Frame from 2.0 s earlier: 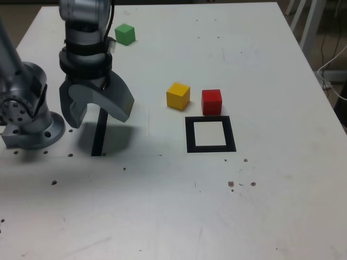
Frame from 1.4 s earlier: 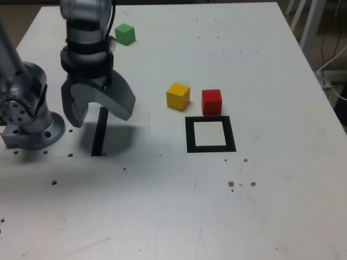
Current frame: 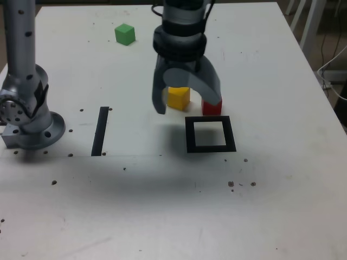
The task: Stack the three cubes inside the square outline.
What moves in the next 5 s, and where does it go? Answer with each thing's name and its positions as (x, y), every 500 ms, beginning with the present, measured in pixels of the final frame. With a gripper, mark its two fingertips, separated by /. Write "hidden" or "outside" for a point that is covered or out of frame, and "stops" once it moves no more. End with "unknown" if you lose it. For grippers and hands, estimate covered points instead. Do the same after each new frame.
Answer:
red cube: (211, 102) (211, 102) (211, 102) (211, 102) (211, 102) (208, 103) (207, 112) (207, 124) (209, 128) stops
gripper: (213, 114)/(166, 107) (239, 116)/(192, 109) (242, 116)/(198, 109) (229, 124)/(201, 118) (212, 120)/(200, 117) (211, 120)/(198, 117) (209, 130)/(196, 127) (209, 144)/(195, 140) (213, 148)/(199, 145) (229, 153)/(200, 147) (240, 153)/(195, 142)

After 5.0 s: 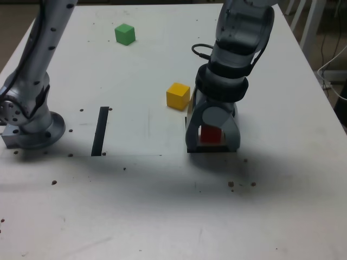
yellow cube: (178, 96) (178, 96) (178, 96) (178, 96) (178, 96) (177, 96) (171, 96) (174, 91) (188, 94) (201, 101) (211, 110)
gripper: (240, 153)/(195, 142) (235, 126)/(188, 119) (204, 108)/(160, 100) (193, 96)/(153, 84) (188, 102)/(156, 90) (173, 100)/(162, 96) (174, 101)/(163, 97) (178, 96)/(167, 92) (195, 96)/(181, 92) (211, 108)/(197, 105) (216, 115)/(202, 112)

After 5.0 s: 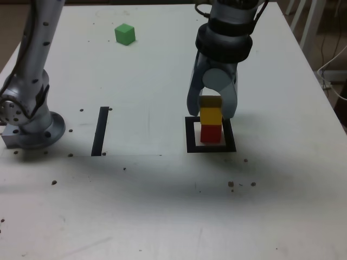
gripper: (216, 115)/(202, 112) (217, 117)/(202, 114) (243, 126)/(199, 114) (223, 95)/(176, 88) (191, 64)/(148, 59) (166, 44)/(127, 42) (151, 34)/(118, 35) (146, 30)/(117, 32) (141, 34)/(115, 35) (138, 39)/(117, 40) (127, 39)/(119, 40)

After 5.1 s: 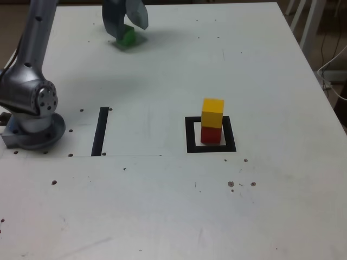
green cube: (126, 35) (126, 36) (130, 35) (145, 34) (162, 39) (176, 48) (189, 59) (202, 70) (210, 81) (211, 89) (211, 93)
gripper: (128, 40)/(120, 40) (128, 40)/(120, 41) (134, 42)/(126, 41) (148, 38)/(138, 37) (166, 45)/(155, 43) (185, 56)/(172, 54) (199, 67)/(186, 64) (208, 79)/(194, 75) (217, 92)/(203, 87) (217, 98)/(203, 94) (224, 105)/(202, 97)

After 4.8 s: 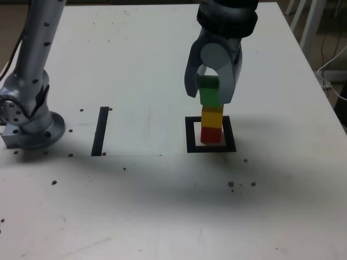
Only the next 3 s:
green cube: (210, 90) (213, 97) stops
gripper: (216, 100)/(202, 95) (246, 113)/(198, 96) (244, 102)/(194, 85) (203, 86)/(154, 69) (147, 93)/(99, 77) (124, 125)/(77, 111) (122, 129)/(76, 116)

